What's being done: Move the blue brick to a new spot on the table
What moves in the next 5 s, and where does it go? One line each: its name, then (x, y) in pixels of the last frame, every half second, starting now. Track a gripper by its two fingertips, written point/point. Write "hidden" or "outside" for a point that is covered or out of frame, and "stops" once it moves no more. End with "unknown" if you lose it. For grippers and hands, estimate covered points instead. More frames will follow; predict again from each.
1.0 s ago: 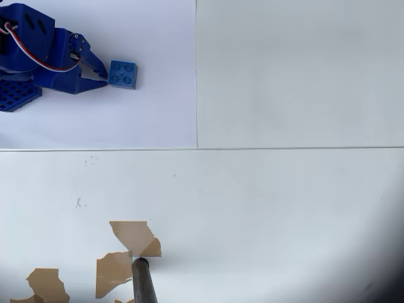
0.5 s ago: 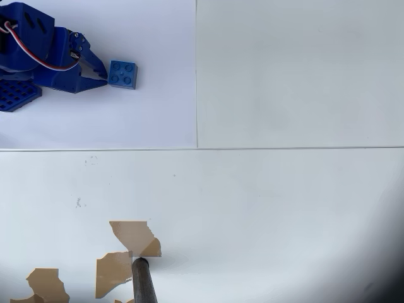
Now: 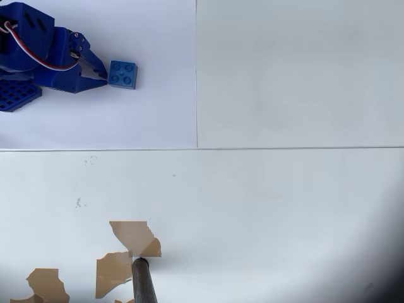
blue toy brick: (123, 75) (123, 75) (123, 75) (123, 75) (123, 75) (123, 75) (120, 83) (104, 122) (89, 162) (74, 174) (58, 186)
gripper: (107, 81)/(107, 81) (107, 81)/(107, 81) (107, 81)/(107, 80) (105, 85)/(105, 81) (107, 79)/(114, 45) (117, 96)/(123, 59) (123, 87)/(128, 63) (130, 104)/(137, 89) (76, 171)/(92, 167) (33, 185)/(49, 184) (27, 190)/(56, 186)

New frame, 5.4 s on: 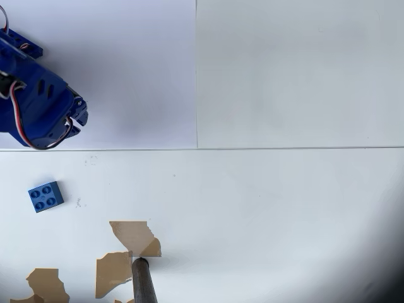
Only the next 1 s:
gripper: (83, 126)/(84, 125) (104, 70)/(104, 70) (105, 84)/(105, 84)

